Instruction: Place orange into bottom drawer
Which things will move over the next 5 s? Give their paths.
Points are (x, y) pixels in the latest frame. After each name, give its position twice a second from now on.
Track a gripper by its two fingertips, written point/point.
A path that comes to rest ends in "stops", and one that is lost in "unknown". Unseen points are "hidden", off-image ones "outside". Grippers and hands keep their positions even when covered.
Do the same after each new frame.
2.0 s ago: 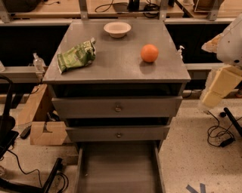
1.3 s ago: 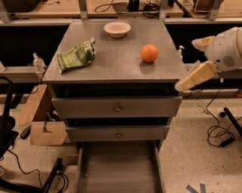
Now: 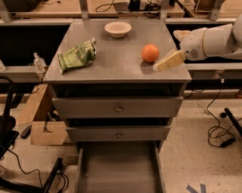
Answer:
orange: (149, 53) (149, 53) (149, 53) (149, 53) (146, 54) (146, 54) (146, 54) (146, 54) (147, 55) (152, 61) (157, 68)
robot gripper: (155, 68)/(175, 33) (149, 66)/(167, 34) (144, 65)/(161, 36) (140, 63)/(152, 41) (138, 60)/(145, 45) (138, 60)/(144, 46) (137, 60)/(144, 45) (138, 60)/(145, 46) (139, 61)/(146, 46) (143, 69)/(150, 51) (147, 76)/(155, 56)

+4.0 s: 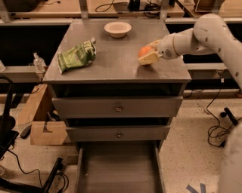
orange: (147, 55) (152, 61) (157, 68) (160, 74) (158, 82) (152, 110) (149, 126) (146, 137) (139, 142) (130, 151) (125, 156)
robot gripper: (139, 61)/(146, 46) (143, 69)/(150, 51) (147, 76)/(155, 56) (149, 83)/(157, 62) (147, 90)/(155, 69) (142, 117)/(151, 98) (140, 133)/(148, 115) (137, 144)/(144, 126) (131, 150)/(138, 133) (123, 158)/(128, 142) (118, 163)/(123, 148)

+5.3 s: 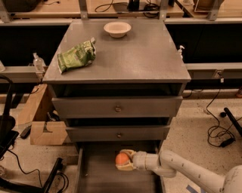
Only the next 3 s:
orange: (123, 159) (121, 161) (117, 165) (114, 169) stops
robot gripper: (116, 166)/(121, 152) (115, 167)/(119, 153) (112, 170)/(116, 157) (109, 174)/(112, 162) (108, 176)/(112, 164) stops

